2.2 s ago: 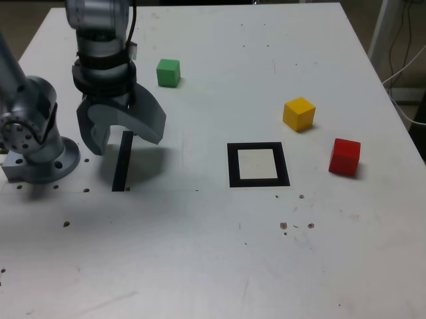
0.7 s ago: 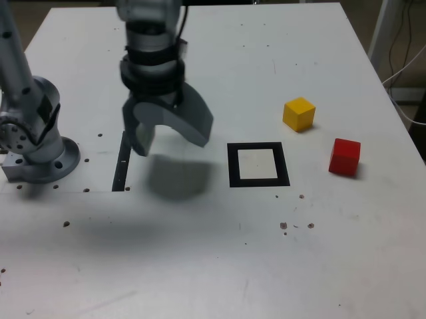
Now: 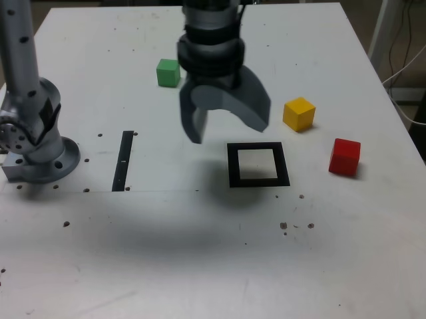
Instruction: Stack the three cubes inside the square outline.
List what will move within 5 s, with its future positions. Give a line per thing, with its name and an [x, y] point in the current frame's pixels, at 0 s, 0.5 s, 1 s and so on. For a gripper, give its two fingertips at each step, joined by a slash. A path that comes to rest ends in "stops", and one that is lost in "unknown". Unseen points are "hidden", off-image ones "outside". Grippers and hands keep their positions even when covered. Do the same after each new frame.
red cube: [345, 157] [345, 157] [345, 157] [345, 157] [345, 157] [345, 157] [330, 150] [310, 142] [291, 134] [273, 141] [258, 150]
gripper: [264, 142]/[204, 133] [310, 135]/[247, 126] [355, 131]/[288, 122] [376, 155]/[313, 144] [375, 168]/[322, 157] [349, 154]/[330, 150] [348, 162]/[329, 158] [337, 160]/[319, 156] [302, 137]/[283, 134] [276, 150]/[258, 148] [265, 154]/[247, 153]

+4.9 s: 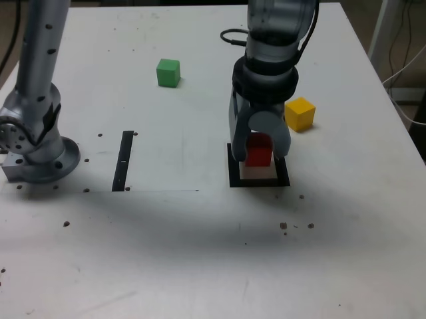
gripper: [266, 153]/[248, 152] [266, 157]/[249, 156] [300, 161]/[245, 158] [297, 152]/[241, 150] [295, 132]/[238, 130] [312, 120]/[257, 116] [332, 108]/[279, 103] [328, 110]/[276, 96] [326, 122]/[283, 94] [327, 131]/[286, 103] [316, 134]/[287, 115]

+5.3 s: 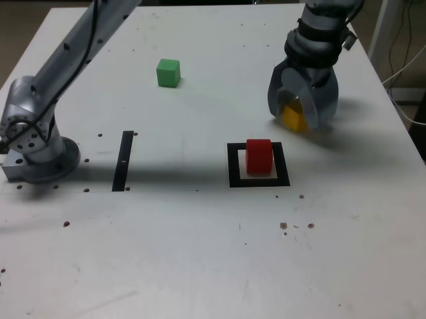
yellow cube: [298, 114] [292, 106] [286, 97] [269, 90] [260, 102] [262, 124] [261, 134] [259, 137] stops
gripper: [303, 126]/[289, 117] [304, 126]/[290, 117] [304, 115]/[288, 107] [277, 99]/[259, 93] [267, 111]/[247, 107] [274, 138]/[254, 136] [271, 145]/[251, 142] [302, 150]/[242, 141] [304, 146]/[244, 138] [263, 109]/[205, 101] [226, 67]/[173, 61]

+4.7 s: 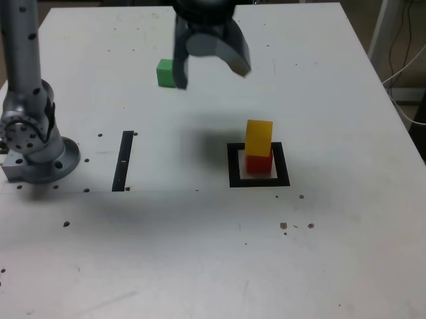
green cube: [168, 73] [168, 73] [168, 73] [168, 73] [168, 73] [168, 73] [168, 73] [170, 69] [172, 65] [180, 58] [196, 53]
gripper: [242, 86]/[185, 79] [216, 57]/[163, 51] [199, 51]/[151, 41] [194, 57]/[148, 40] [193, 72]/[151, 54] [192, 84]/[153, 66] [186, 87]/[155, 73] [166, 81]/[154, 75] [168, 78]/[158, 74] [183, 65]/[171, 60] [200, 61]/[187, 56]

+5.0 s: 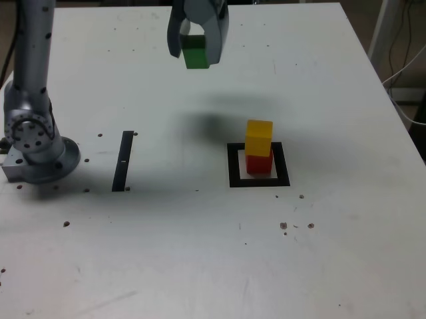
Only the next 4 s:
green cube: [195, 52] [220, 74] [246, 99] [257, 110] [259, 113] [261, 116] stops
gripper: [199, 60]/[187, 55] [225, 79]/[212, 75] [255, 110]/[241, 105] [260, 116]/[246, 111] [291, 130]/[245, 112] [298, 135]/[239, 111] [286, 107]/[223, 88] [228, 92]/[165, 77] [171, 129]/[111, 115]

